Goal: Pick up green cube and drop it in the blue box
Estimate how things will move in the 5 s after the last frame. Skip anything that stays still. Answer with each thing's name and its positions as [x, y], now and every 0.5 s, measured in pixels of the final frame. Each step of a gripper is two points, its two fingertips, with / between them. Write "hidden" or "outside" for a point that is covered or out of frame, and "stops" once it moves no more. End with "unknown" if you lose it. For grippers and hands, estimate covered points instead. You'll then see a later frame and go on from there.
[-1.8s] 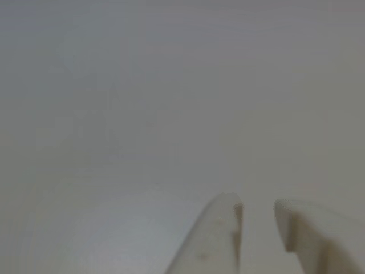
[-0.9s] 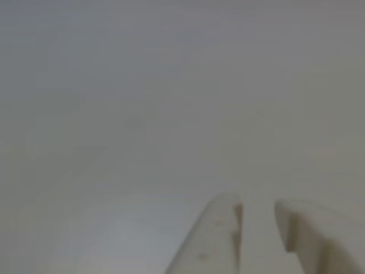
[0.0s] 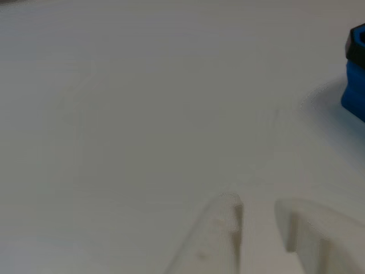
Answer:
green cube: hidden hidden hidden [237, 249] [237, 212] [249, 242] [277, 273] [283, 235] [289, 116] [293, 108] [297, 114]

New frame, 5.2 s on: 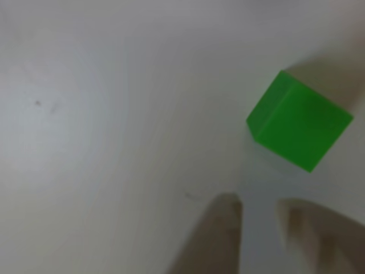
green cube: [299, 120] [286, 111] [287, 108] [282, 110] [278, 111] [269, 110] [309, 168] [312, 176] [312, 179] [312, 183] [312, 183]
white gripper: [234, 200]/[279, 204] [234, 200]/[278, 204] [234, 200]/[278, 204] [234, 200]/[309, 210] [234, 200]/[340, 215] [234, 200]/[364, 221] stops

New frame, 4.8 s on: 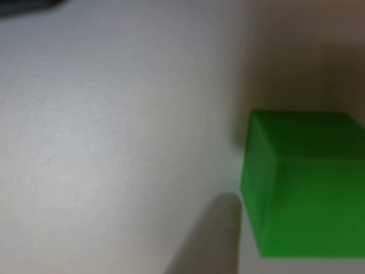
green cube: [312, 183] [312, 183] [312, 183] [306, 185] [297, 187] stops
white gripper: [234, 200]/[364, 222] [234, 200]/[364, 222] [234, 200]/[364, 217] [233, 200]/[361, 209] [233, 200]/[354, 203] stops

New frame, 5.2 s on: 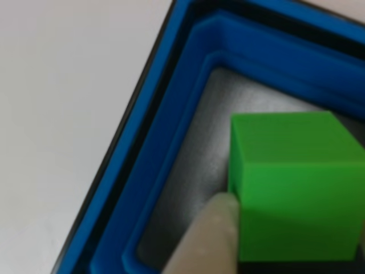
green cube: [297, 187] [297, 187] [265, 180] [214, 151] [206, 108] [207, 69] [211, 63] [268, 77] [337, 94] hidden hidden
white gripper: [233, 200]/[352, 203] [233, 200]/[352, 203] [233, 200]/[357, 208] [234, 200]/[364, 215] [234, 200]/[364, 216] [234, 200]/[364, 214] [234, 200]/[325, 203] [234, 200]/[311, 200] [234, 200]/[306, 201] stops

